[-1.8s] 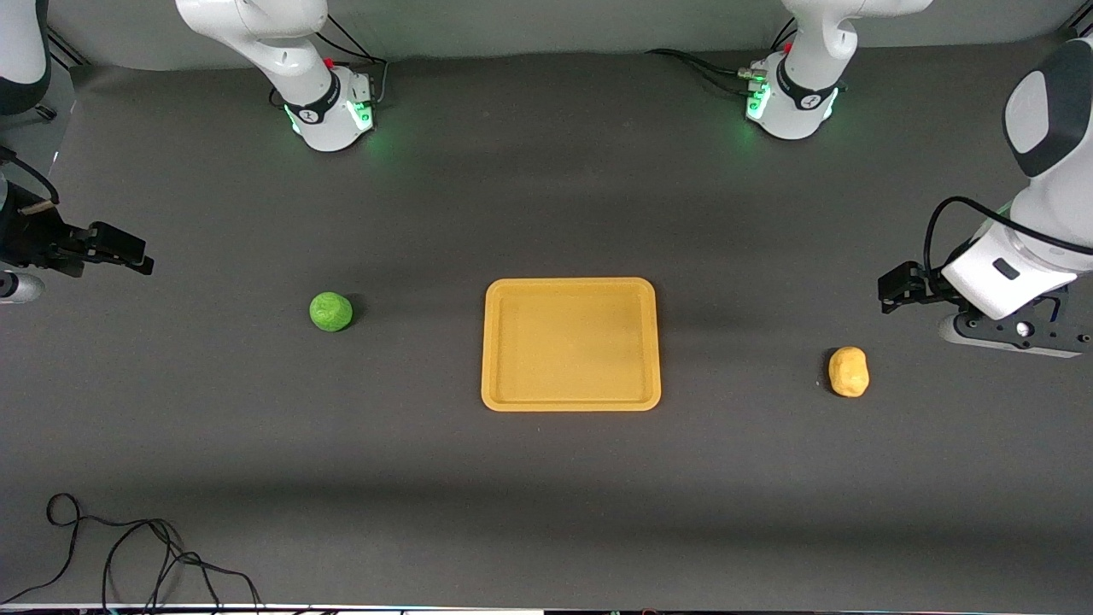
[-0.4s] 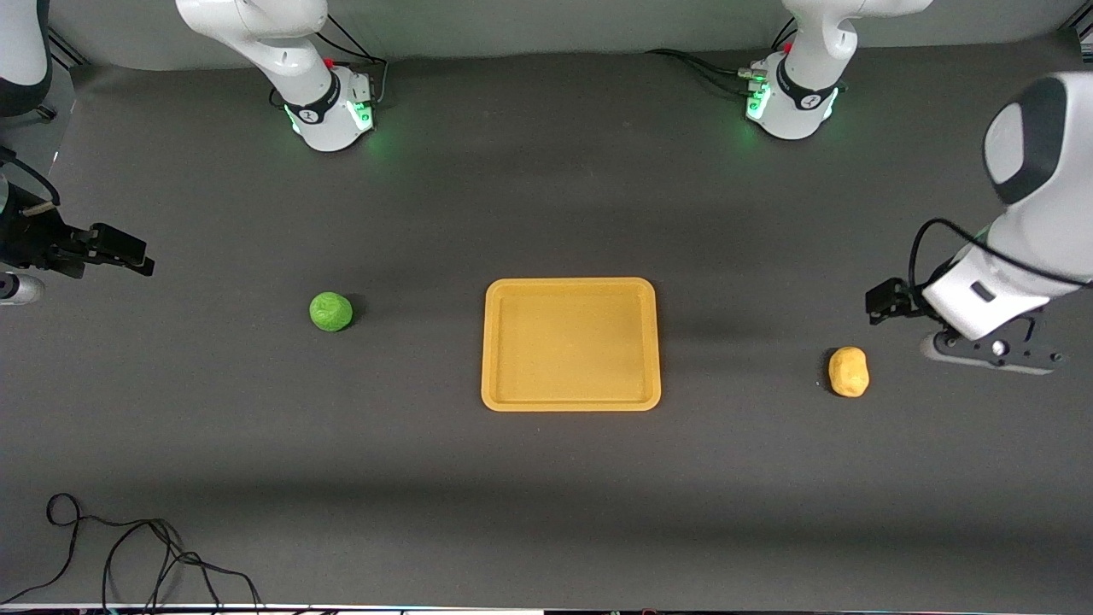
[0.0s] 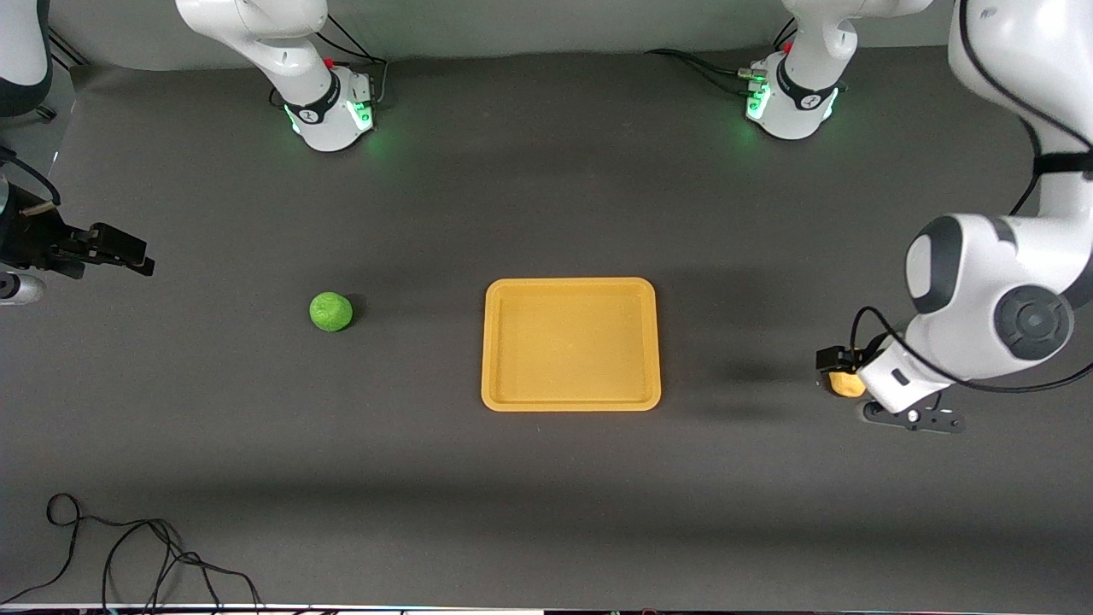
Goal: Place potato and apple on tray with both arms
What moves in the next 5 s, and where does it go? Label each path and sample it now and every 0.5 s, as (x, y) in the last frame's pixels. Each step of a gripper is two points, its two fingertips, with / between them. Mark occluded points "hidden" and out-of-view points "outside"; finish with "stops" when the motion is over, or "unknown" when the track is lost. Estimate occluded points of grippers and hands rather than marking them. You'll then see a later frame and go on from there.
yellow potato: (849, 371) (849, 371) (849, 371) (849, 371) (846, 372) (834, 378) hidden hidden hidden hidden (622, 352)
robot's left gripper: (825, 367)/(880, 374) (803, 388)/(852, 393) (811, 386)/(861, 398) (833, 370)/(881, 380) (834, 368)/(864, 374) (828, 370)/(856, 376) (684, 370)/(714, 372) (608, 344)/(637, 345) (605, 343)/(632, 344) (611, 348)/(661, 350) (755, 320)/(818, 322)
robot's right gripper: (85, 272)/(149, 270) (85, 272)/(149, 270) (85, 272)/(149, 270) (86, 272)/(150, 270) (115, 269)/(178, 264) (190, 218)/(249, 212) (203, 226)/(259, 221) (254, 281)/(303, 278) (290, 308)/(334, 305) (303, 315)/(344, 312) (310, 317)/(341, 315)

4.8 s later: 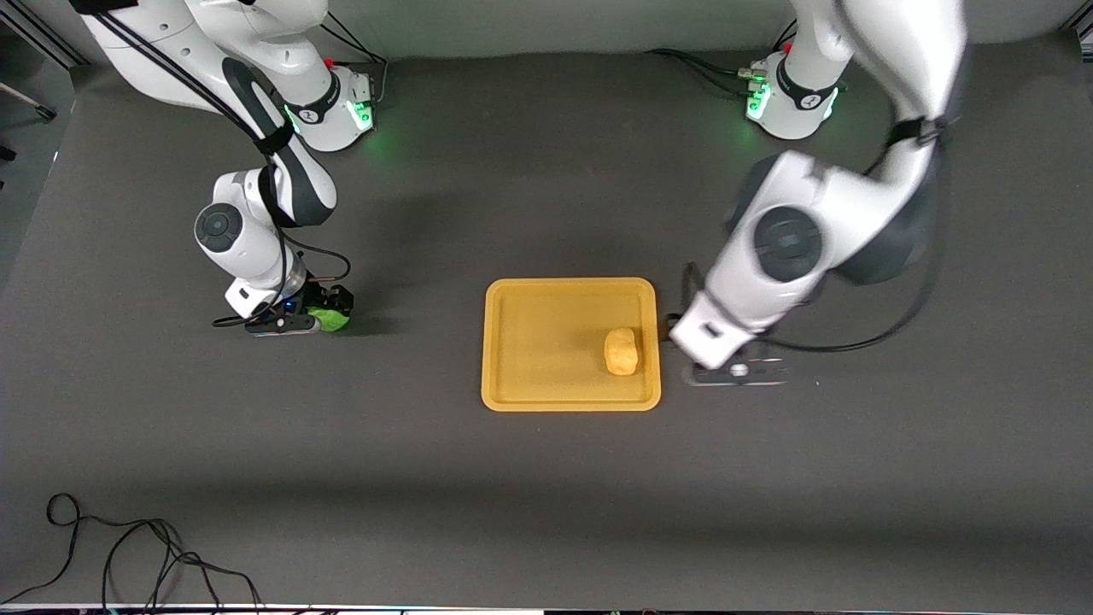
green apple: (328, 311) (300, 303) (271, 295) (305, 291) (458, 292) (568, 307) (564, 351) (555, 359) stops
robot's left gripper: (677, 341)/(734, 339) (842, 306)/(910, 308) (919, 318)/(986, 325) (917, 325)/(984, 333) (921, 323)/(988, 322) (947, 279)/(1022, 280) (933, 283)/(1007, 287) (935, 278)/(1010, 282) (936, 278)/(1011, 282) stops
robot's right gripper: (307, 315)/(345, 312) (293, 319)/(327, 316) (211, 279)/(254, 276) (304, 304)/(350, 300) (513, 276)/(557, 277) (544, 319)/(582, 321) (546, 352)/(580, 353) (536, 360)/(572, 362) (525, 340)/(575, 346) (443, 262)/(506, 272) (258, 247)/(328, 248)

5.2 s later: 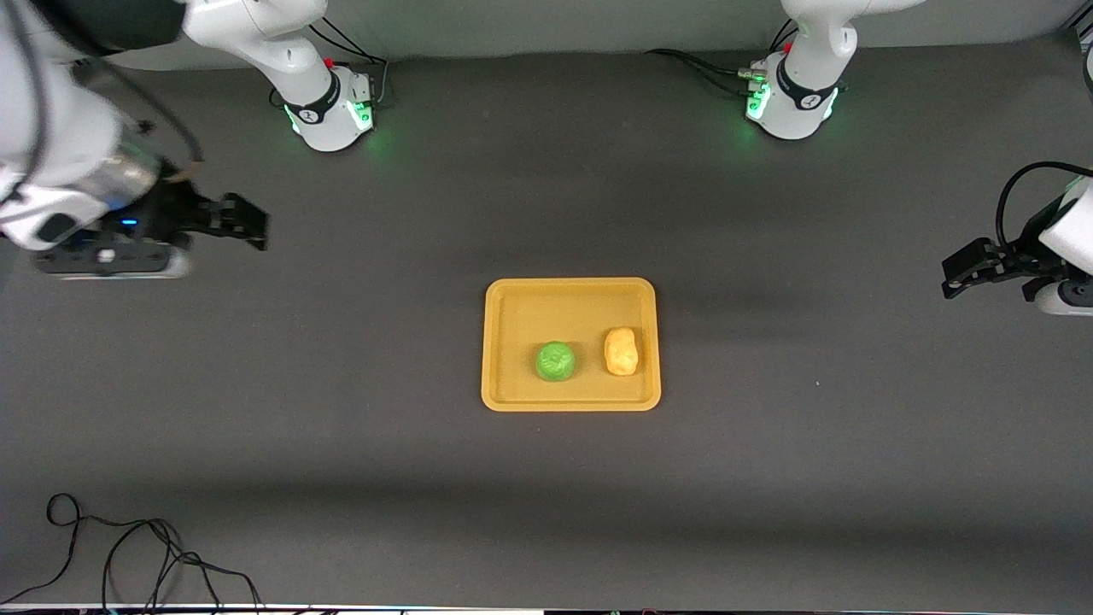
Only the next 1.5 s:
robot's right gripper: (191, 245)/(260, 244) (89, 250)/(154, 251) (82, 254)/(145, 257) (84, 256)/(147, 258)

